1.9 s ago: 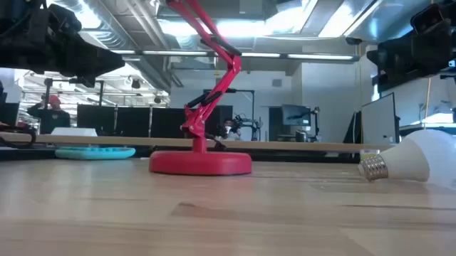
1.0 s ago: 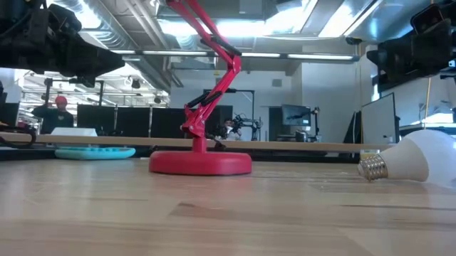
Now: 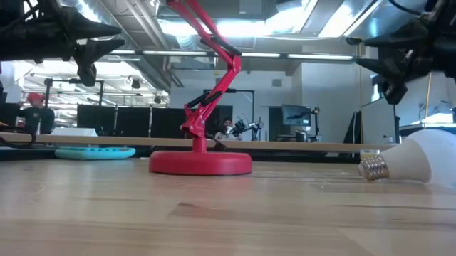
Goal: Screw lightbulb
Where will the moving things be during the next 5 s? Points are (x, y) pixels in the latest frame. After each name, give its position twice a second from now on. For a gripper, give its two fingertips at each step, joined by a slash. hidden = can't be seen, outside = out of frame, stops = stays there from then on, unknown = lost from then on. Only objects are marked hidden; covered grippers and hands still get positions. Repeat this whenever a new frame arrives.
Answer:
white light bulb: (420, 159) (416, 158) (413, 157) (415, 158) (416, 158) (413, 158) (410, 158) (397, 156) (384, 156) (371, 155) (360, 144)
left gripper: (121, 31)/(125, 42) outside outside (128, 0)/(140, 0) (137, 0)/(146, 26) (140, 0)/(146, 35) (141, 0)/(147, 38) (146, 1)/(151, 41) (149, 5)/(153, 45) (151, 9)/(156, 49) (153, 11)/(157, 50)
right gripper: (363, 42)/(355, 61) (378, 24)/(376, 57) (392, 5)/(396, 52) (420, 85)/(404, 104) (450, 122)/(416, 123) (455, 137)/(411, 126) (455, 155)/(400, 141) (447, 161)/(391, 147) (420, 162)/(377, 147) (393, 163)/(364, 148) (373, 150)/(354, 139)

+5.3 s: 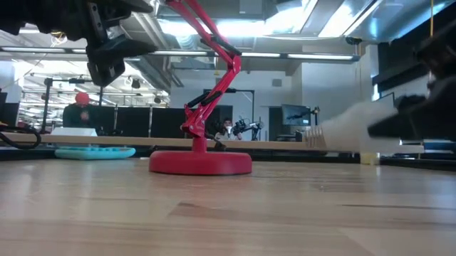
white light bulb: (357, 129) (356, 64) (354, 0) hidden hidden hidden hidden hidden hidden hidden hidden
red desk lamp: (202, 95) (202, 95) (202, 95) (202, 95) (201, 95) (200, 95) (201, 95) (199, 95) (197, 95) (195, 96) (192, 96)
right gripper: (368, 131)/(351, 126) (364, 65)/(348, 64) (360, 0)/(346, 3) outside outside outside outside outside outside outside outside

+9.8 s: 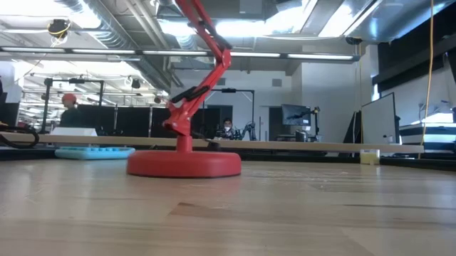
red desk lamp: (189, 96) (190, 95) (187, 95) (186, 95) (185, 96) (183, 96) stops

